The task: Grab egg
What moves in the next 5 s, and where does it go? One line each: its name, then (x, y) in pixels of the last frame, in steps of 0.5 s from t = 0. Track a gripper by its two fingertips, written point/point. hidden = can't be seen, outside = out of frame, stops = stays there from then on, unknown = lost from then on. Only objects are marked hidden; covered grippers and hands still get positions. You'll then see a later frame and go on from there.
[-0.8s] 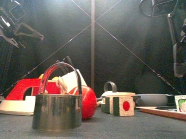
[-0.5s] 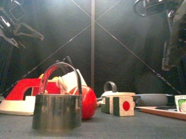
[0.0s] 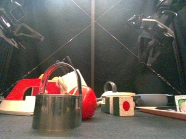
gray toy pot: (152, 100) (152, 100) (152, 100) (153, 100) (153, 100) (153, 100) (153, 100) (154, 100) (155, 100) (156, 99) (158, 100)
right gripper: (140, 62)/(149, 65) (148, 82)/(158, 82) (148, 94)/(160, 94) (148, 98)/(158, 99) (147, 100)/(158, 101) (145, 98)/(157, 98) (147, 95)/(158, 95) (153, 93)/(159, 93) (154, 96)/(159, 96) (156, 99)/(160, 100) (155, 100)/(161, 100)

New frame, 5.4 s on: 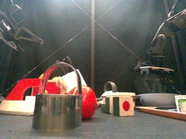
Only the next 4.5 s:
gray toy pot: (158, 100) (158, 100) (158, 100) (158, 100) (155, 96) (155, 96) (156, 98) stops
right gripper: (151, 96)/(160, 97) (156, 94)/(162, 94) (160, 92)/(165, 92) (165, 94)/(169, 94) (164, 97)/(169, 97) (162, 96)/(166, 96) (161, 94)/(164, 94) (157, 94)/(160, 94) (155, 96)/(159, 96) (155, 98)/(160, 98)

